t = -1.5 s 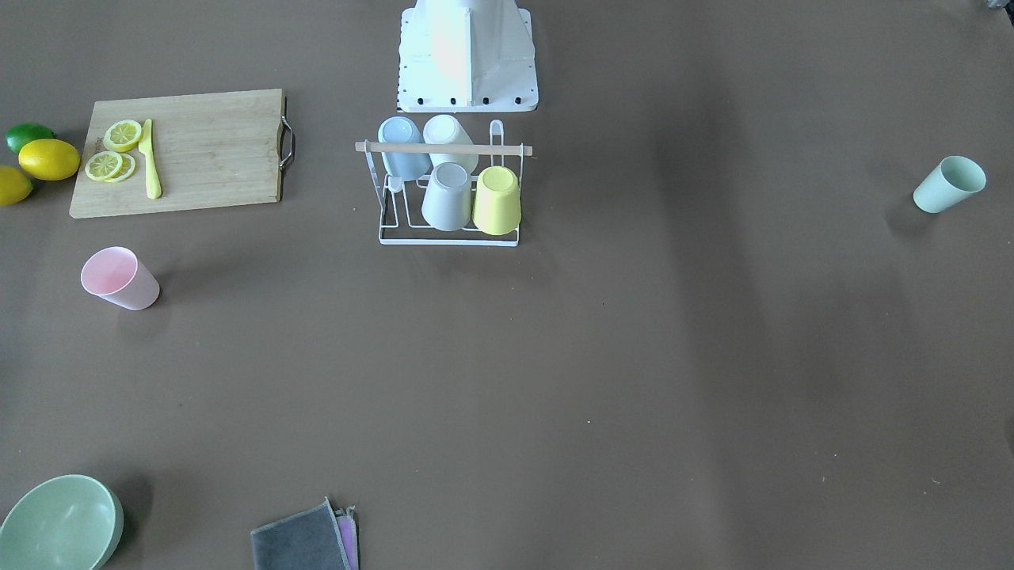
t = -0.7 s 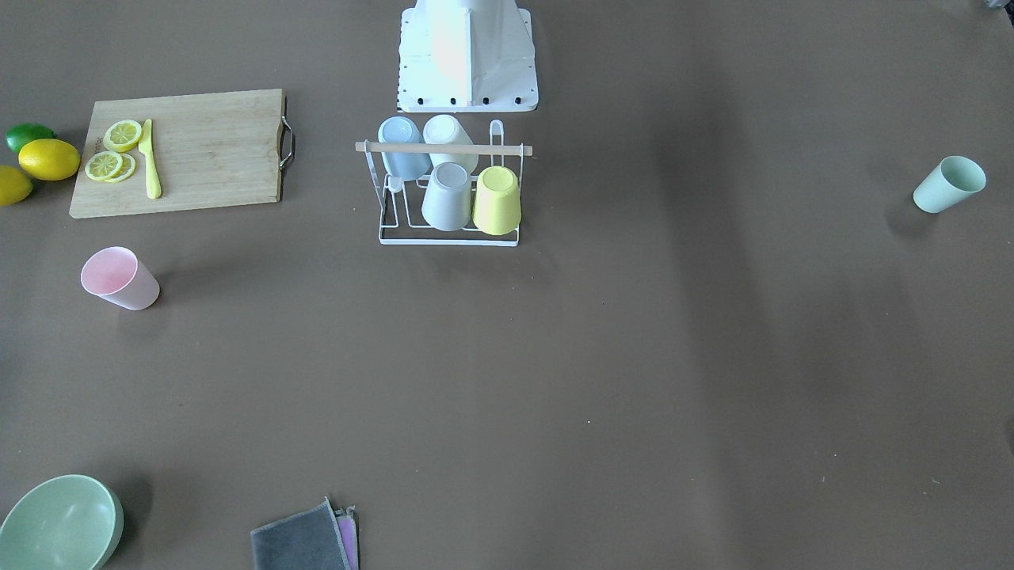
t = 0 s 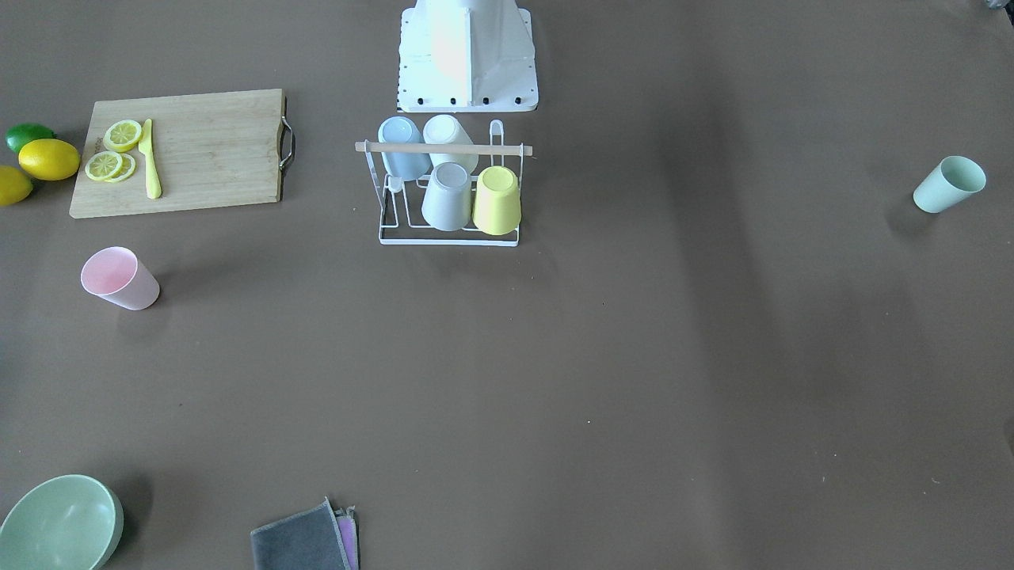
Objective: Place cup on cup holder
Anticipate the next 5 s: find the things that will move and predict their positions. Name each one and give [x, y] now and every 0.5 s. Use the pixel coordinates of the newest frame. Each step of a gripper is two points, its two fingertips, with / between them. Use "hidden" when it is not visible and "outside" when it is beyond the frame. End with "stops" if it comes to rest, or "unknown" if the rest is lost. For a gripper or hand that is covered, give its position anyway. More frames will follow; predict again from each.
robot's left gripper: outside outside outside outside/[990, 163] [989, 195]/[927, 176] outside/[961, 174] outside/[984, 176] outside/[972, 183] [957, 220]/[927, 177] [950, 204]/[924, 161] [957, 200]/[931, 160]
robot's right gripper: outside outside outside outside outside outside outside [25, 259]/outside [55, 260]/outside [80, 251]/[9, 293] [104, 246]/[37, 287]

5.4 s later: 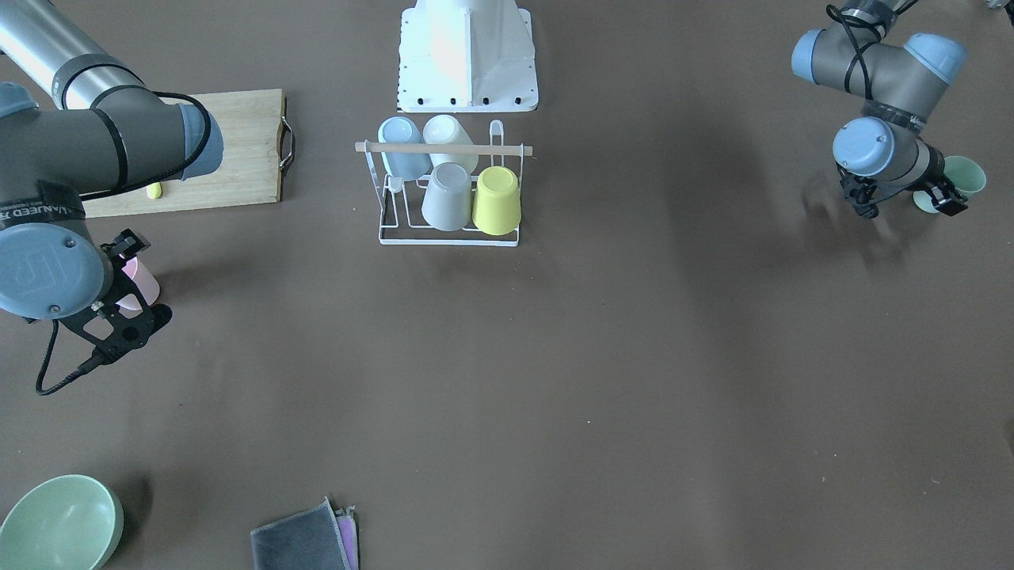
mint green cup: [949, 184] [949, 181] [949, 179] [950, 176] [952, 173] [954, 171] [956, 168] [961, 181] [966, 197] [972, 214] [982, 226]
robot's left gripper: [960, 199]/[934, 160] [955, 200]/[931, 162] [951, 200]/[927, 161] [957, 196]/[933, 157] [960, 194]/[936, 155] [967, 190]/[943, 151] [969, 188]/[946, 150] [969, 185]/[949, 154] [977, 187]/[957, 160] [992, 221]/[963, 196] [992, 253]/[955, 227]
robot's right gripper: [124, 254]/[62, 295] [135, 260]/[76, 302] [133, 261]/[80, 307] [139, 270]/[87, 317] [146, 273]/[97, 319] [149, 269]/[103, 315] [144, 268]/[97, 313] [153, 266]/[106, 310] stops

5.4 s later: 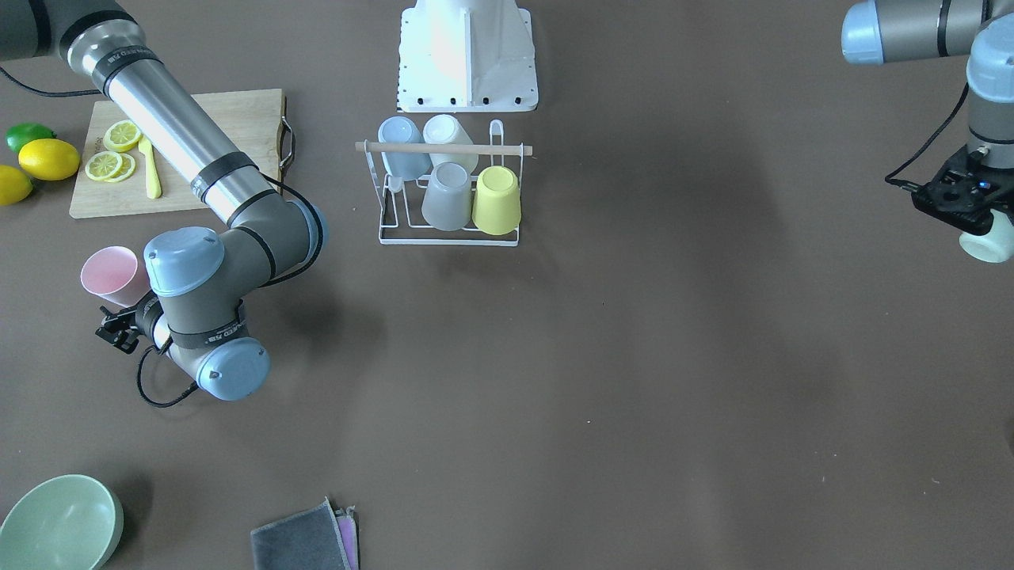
mint green cup: [990, 234] [972, 247] [950, 256] [897, 238] [839, 209] [746, 148] [644, 89] [578, 65] [546, 73] [514, 82] [498, 92]
pink cup: [120, 279] [120, 279] [120, 279] [118, 278] [116, 277] [115, 277] [114, 276] [113, 272] [112, 267] [110, 261] [121, 267]
robot's left gripper: outside/[977, 228] outside/[964, 243] [970, 285]/[917, 264] [898, 289]/[855, 261] [842, 246]/[804, 213] [746, 165]/[721, 129] [634, 91]/[618, 54] [549, 96]/[536, 58] [510, 103]/[501, 70] [491, 105]/[484, 76] [482, 108]/[476, 81]
robot's right gripper: [154, 264]/[109, 307] [149, 262]/[105, 307] [144, 260]/[102, 305] [138, 258]/[96, 304] [136, 255]/[95, 302] [136, 251]/[96, 298] [137, 249]/[97, 296] [135, 247]/[97, 292] [128, 249]/[97, 286] [124, 245]/[95, 282] [124, 236]/[97, 274]

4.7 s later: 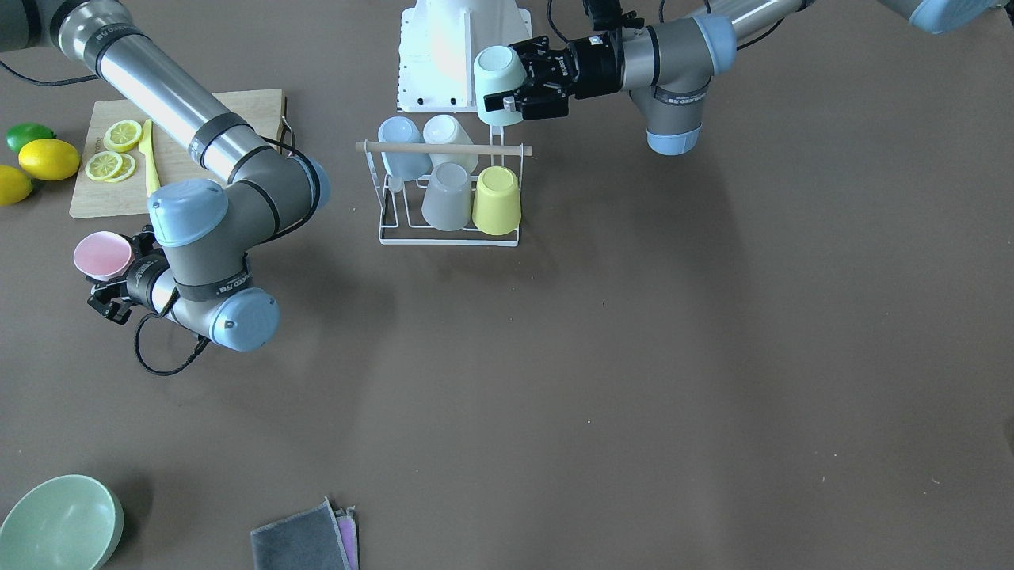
mint green cup: [499, 85] [496, 97] [494, 105] [492, 106] [490, 107] [492, 121] [497, 140] stops
pink cup: [109, 258] [131, 275] [159, 290] [200, 304] [240, 318] [256, 314] [261, 301] [299, 267] [348, 229] [377, 200] [391, 182]
robot's left gripper: [485, 103]/[479, 76] [482, 115]/[476, 87] [478, 124]/[473, 96] [472, 125]/[468, 97] [474, 125]/[469, 97] [474, 126]/[469, 98] [479, 130]/[472, 91] [484, 124]/[475, 84] [558, 181]/[535, 137] [688, 272]/[649, 232] [860, 281]/[803, 253]
robot's right gripper: [122, 241]/[94, 278] [134, 239]/[107, 278] [171, 274]/[146, 313] [207, 301]/[186, 343] [256, 304]/[233, 348] [273, 306]/[250, 351] [278, 288]/[257, 335] [333, 253]/[314, 300] [376, 216]/[362, 262] [404, 187]/[392, 232] [414, 168]/[404, 212]

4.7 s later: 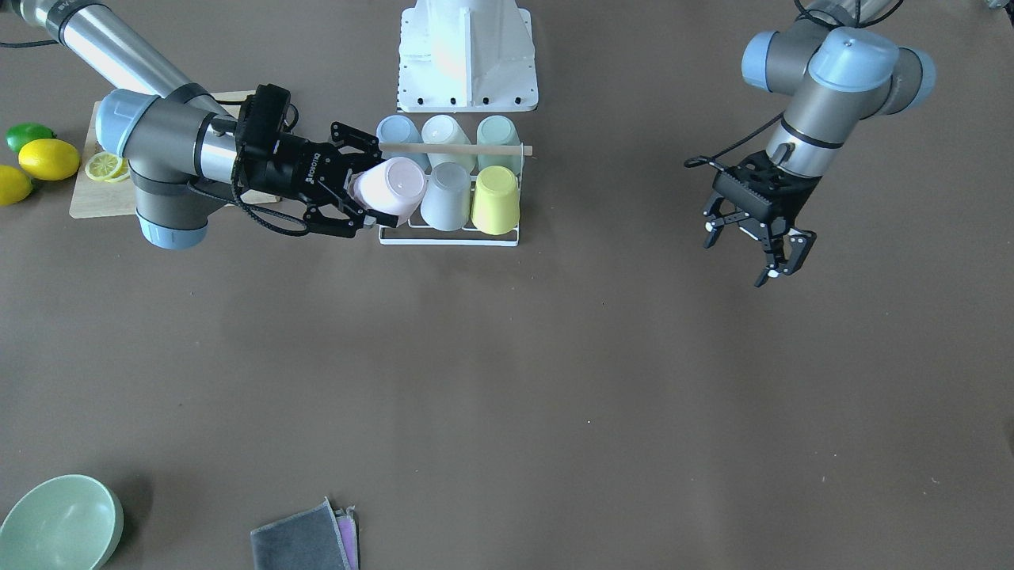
pink cup: [390, 187] [392, 178] [395, 171] [396, 168] [395, 166] [399, 198] stops
robot's left gripper: [754, 283]/[709, 248] [933, 265]/[872, 242] outside/[981, 208] outside outside stops
robot's right gripper: [411, 177]/[400, 222] [415, 165]/[405, 208] [415, 162]/[408, 203] [415, 158]/[407, 199] [413, 157]/[405, 198] [407, 152]/[398, 199] [388, 145]/[378, 200] [291, 149]/[278, 206] [122, 162]/[85, 218] outside outside

